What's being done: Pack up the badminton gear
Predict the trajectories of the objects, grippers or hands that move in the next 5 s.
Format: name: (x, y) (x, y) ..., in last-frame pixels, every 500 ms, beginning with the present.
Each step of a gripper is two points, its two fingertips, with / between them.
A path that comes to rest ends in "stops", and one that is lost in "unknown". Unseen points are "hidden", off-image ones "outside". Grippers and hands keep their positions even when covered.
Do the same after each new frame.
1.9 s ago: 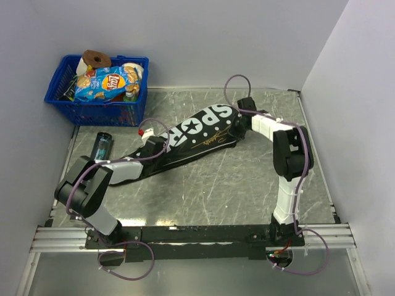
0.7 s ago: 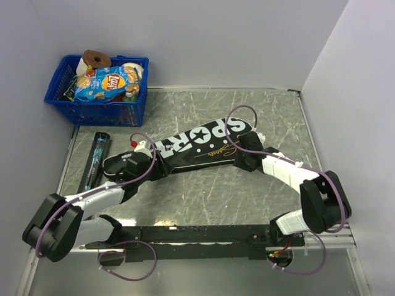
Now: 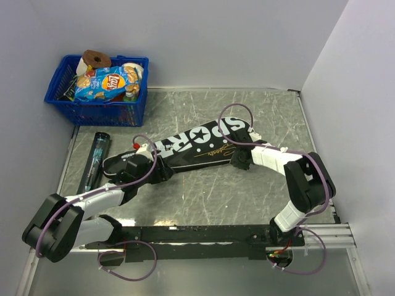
robot's left gripper: (164, 174)/(174, 172) (165, 175)/(175, 173) (164, 175)/(174, 173) (164, 175)/(174, 173) (164, 175)/(174, 174) (164, 175)/(174, 174) (164, 175)/(174, 174) (164, 176)/(174, 174) (163, 171)/(174, 170) (144, 153)/(159, 147) (135, 162)/(150, 157)

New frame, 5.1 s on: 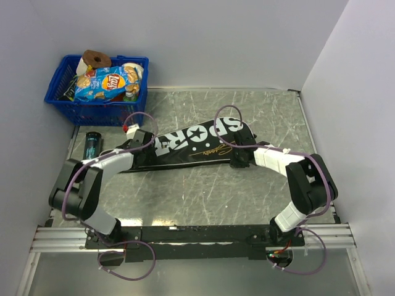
black SPORT racket bag: (186, 146) (186, 144) (187, 142) (201, 143) (222, 149) (223, 149) (226, 148) (230, 148) (233, 149) (238, 154) (244, 158)
robot's left gripper: (136, 162)/(151, 157) (139, 159)/(152, 155) (143, 157)/(155, 154) (160, 155)/(173, 153) (152, 165)/(168, 161) (146, 180)/(162, 175) (153, 181)/(160, 179) (157, 183)/(161, 181) (160, 188)/(163, 187) (167, 199)/(170, 198) (172, 200)/(174, 200)
robot's right gripper: (232, 166)/(232, 166) (210, 166)/(210, 166) (177, 168)/(177, 168) (200, 170)/(200, 170) (229, 169)/(229, 169) (230, 171)/(230, 171) (224, 175)/(224, 175) (187, 193)/(187, 193) (164, 207)/(164, 207) (171, 216)/(171, 216) (171, 215)/(177, 214)

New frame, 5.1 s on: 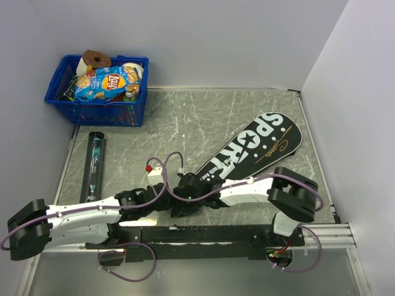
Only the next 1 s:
robot's left gripper: (172, 200)/(174, 200) (171, 195)/(177, 195) (168, 176)/(190, 177)
robot's right gripper: (172, 214)/(178, 214) (193, 191)/(213, 187) (217, 158)/(238, 157)

